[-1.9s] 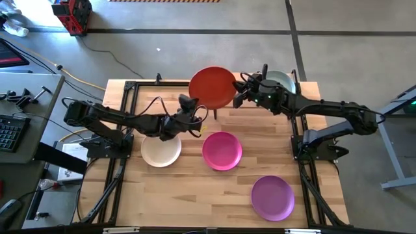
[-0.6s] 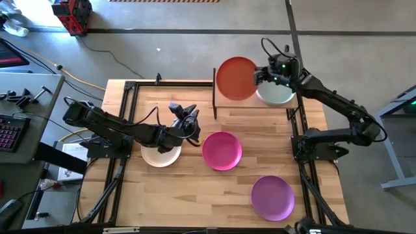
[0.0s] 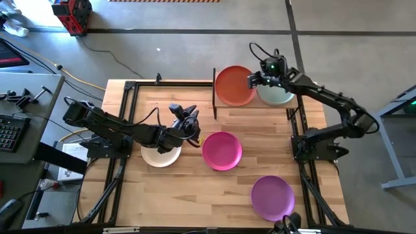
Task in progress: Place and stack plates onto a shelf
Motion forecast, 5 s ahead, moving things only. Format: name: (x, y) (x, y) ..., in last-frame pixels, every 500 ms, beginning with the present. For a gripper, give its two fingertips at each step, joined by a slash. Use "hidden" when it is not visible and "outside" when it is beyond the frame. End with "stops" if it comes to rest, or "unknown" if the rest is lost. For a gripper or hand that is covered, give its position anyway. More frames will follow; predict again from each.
robot's left gripper: (196, 106)/(198, 110) (196, 106)/(198, 110) (196, 106)/(198, 110) (196, 106)/(198, 110) (196, 106)/(198, 110) (196, 106)/(198, 110) (196, 106)/(198, 110) (196, 106)/(198, 110) (195, 107)/(197, 111) (191, 112)/(193, 117) (189, 119)/(192, 123)
robot's right gripper: (251, 75)/(251, 75) (249, 75)/(250, 75) (250, 75)/(250, 75) (249, 76)/(251, 75) (250, 76)/(253, 74) (252, 97)/(255, 96) (257, 98)/(260, 97) (253, 97)/(256, 96) (244, 112)/(247, 110) (245, 135)/(248, 132) (241, 141)/(244, 139)

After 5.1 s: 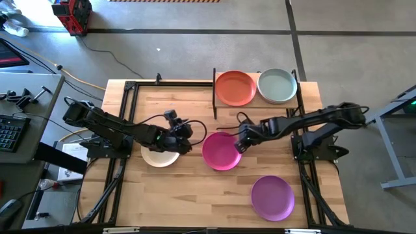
pink plate: (222, 151) (222, 151) (223, 153) (224, 155) (225, 156) (226, 156) (227, 153) (228, 149) (231, 124) (234, 100) (237, 81)
robot's right gripper: (240, 142)/(243, 140) (238, 145)/(242, 143) (237, 147)/(240, 145) (238, 146)/(239, 146) (237, 144)/(237, 144) (236, 140)/(236, 140) (237, 137)/(237, 137) (236, 131)/(236, 131) (241, 113)/(241, 113) (247, 83)/(247, 83) (253, 70)/(253, 70)

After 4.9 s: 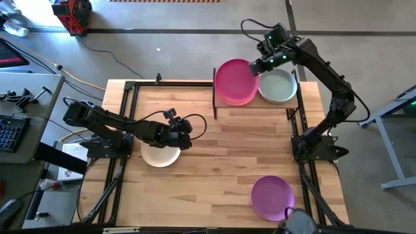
robot's left gripper: (187, 120)/(189, 125) (187, 121)/(189, 125) (187, 121)/(189, 125) (187, 121)/(189, 125) (187, 121)/(189, 125) (187, 121)/(189, 125) (178, 125)/(180, 129) (175, 142)/(177, 146) (176, 150)/(179, 154) (178, 153)/(181, 157) (178, 153)/(180, 157)
robot's right gripper: (253, 70)/(253, 70) (254, 74)/(254, 74) (253, 74)/(253, 74) (253, 74)/(253, 74) (254, 74)/(254, 74) (251, 76)/(253, 75) (240, 93)/(242, 92) (233, 114)/(234, 112) stops

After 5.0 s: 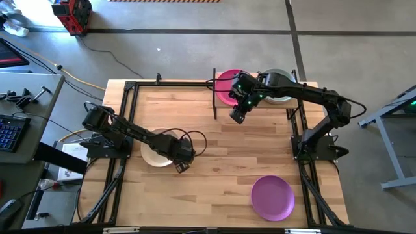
cream plate: (161, 148) (170, 139) (171, 136) (173, 130) (181, 122) (192, 115) (201, 110) (204, 110) (206, 111) (207, 112) (211, 104)
robot's left gripper: (178, 153)/(180, 157) (179, 156)/(179, 156) (173, 154)/(173, 154) (170, 147)/(170, 147) (176, 141)/(176, 141) (186, 132)/(186, 132) (190, 127)/(190, 127) (193, 127)/(193, 128) (195, 127)/(194, 129) (196, 126)/(195, 130) (195, 128)/(194, 132)
robot's right gripper: (232, 115)/(233, 114) (232, 115)/(234, 113) (232, 114)/(233, 112) (229, 110)/(230, 108) (223, 107)/(226, 104) (220, 105)/(223, 102) (220, 104)/(223, 101) (222, 101)/(222, 101) (223, 100)/(223, 100) (224, 99)/(224, 99) (227, 93)/(227, 93)

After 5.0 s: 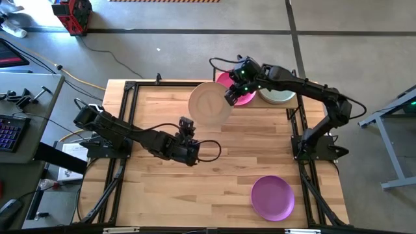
cream plate: (211, 104) (220, 82) (234, 77) (235, 81) (235, 84) stops
robot's left gripper: (195, 128)/(194, 132) (193, 127)/(193, 132) (193, 130)/(193, 135) (193, 130)/(193, 135) (193, 130)/(193, 135) (193, 130)/(193, 135) (193, 129)/(193, 134) (191, 129)/(191, 134) (184, 128)/(184, 133) stops
robot's right gripper: (227, 93)/(227, 93) (238, 73)/(238, 73) (251, 71)/(251, 71) (252, 74)/(252, 74) (252, 77)/(252, 77) (252, 78)/(253, 78) (250, 81)/(253, 80) (244, 112)/(245, 109) (246, 152)/(246, 147) (255, 173)/(254, 169) (258, 181)/(257, 176)

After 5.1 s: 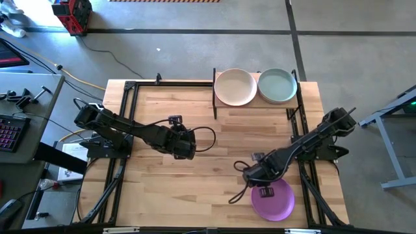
purple plate: (272, 198) (272, 198) (272, 198) (272, 198) (267, 199) (263, 195) (260, 193) stops
robot's right gripper: (257, 182)/(257, 177) (255, 184)/(254, 180) (256, 186)/(254, 182) (256, 186)/(255, 182) (258, 182)/(258, 182) (257, 173)/(257, 173) (256, 164)/(256, 164) (254, 169)/(254, 169) (253, 171)/(253, 170) (252, 177)/(251, 171) (255, 176)/(254, 170)

